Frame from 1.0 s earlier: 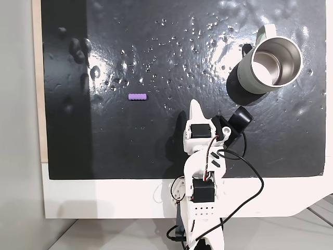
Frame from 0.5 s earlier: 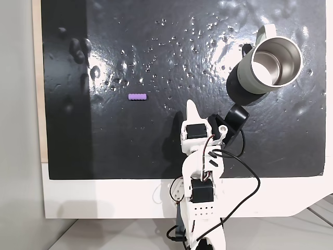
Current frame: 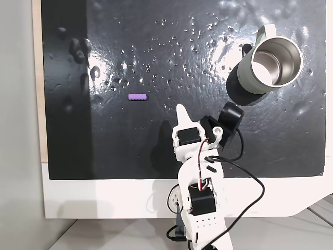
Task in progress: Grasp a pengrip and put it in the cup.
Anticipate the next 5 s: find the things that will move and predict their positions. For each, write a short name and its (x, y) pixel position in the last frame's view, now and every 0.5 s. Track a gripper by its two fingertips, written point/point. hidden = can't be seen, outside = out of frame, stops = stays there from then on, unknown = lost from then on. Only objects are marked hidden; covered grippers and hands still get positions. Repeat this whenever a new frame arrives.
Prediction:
purple pen grip: (137, 97) (137, 97) hidden hidden hidden hidden hidden hidden hidden (233, 80) (268, 65)
gripper: (184, 105)/(184, 105) (156, 107)/(156, 107) (149, 102)/(150, 93) (138, 100)/(142, 77) (139, 103)/(143, 81) (139, 106)/(143, 86) (137, 106)/(138, 105) (125, 94)/(125, 93) (146, 87)/(146, 86) (234, 78)/(234, 77) (267, 64)/(268, 63)

